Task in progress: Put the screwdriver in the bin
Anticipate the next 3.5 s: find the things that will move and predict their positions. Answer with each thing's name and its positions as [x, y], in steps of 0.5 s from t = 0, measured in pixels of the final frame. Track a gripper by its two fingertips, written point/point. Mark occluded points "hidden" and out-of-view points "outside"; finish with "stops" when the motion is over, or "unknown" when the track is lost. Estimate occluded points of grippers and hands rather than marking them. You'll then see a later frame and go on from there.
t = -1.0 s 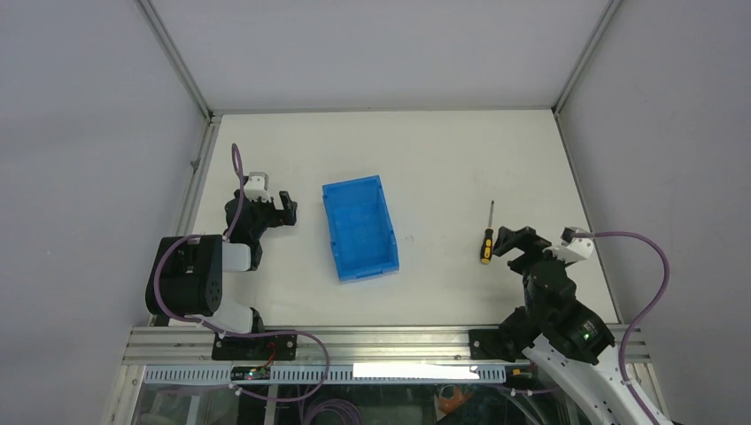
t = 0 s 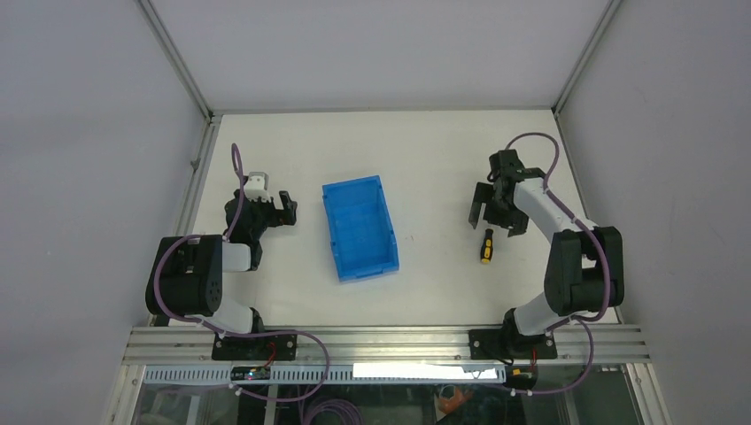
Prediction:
black and yellow screwdriver: [488, 235] [490, 221] [491, 192] [418, 196] [367, 227] [359, 239] stops
robot's right gripper: [476, 225]/[507, 233] [483, 239]/[485, 239] [490, 200]/[495, 201] [428, 205]/[434, 205] [356, 236]/[361, 234] [358, 247]/[364, 245] [354, 238]/[366, 233] [392, 201]/[426, 193]

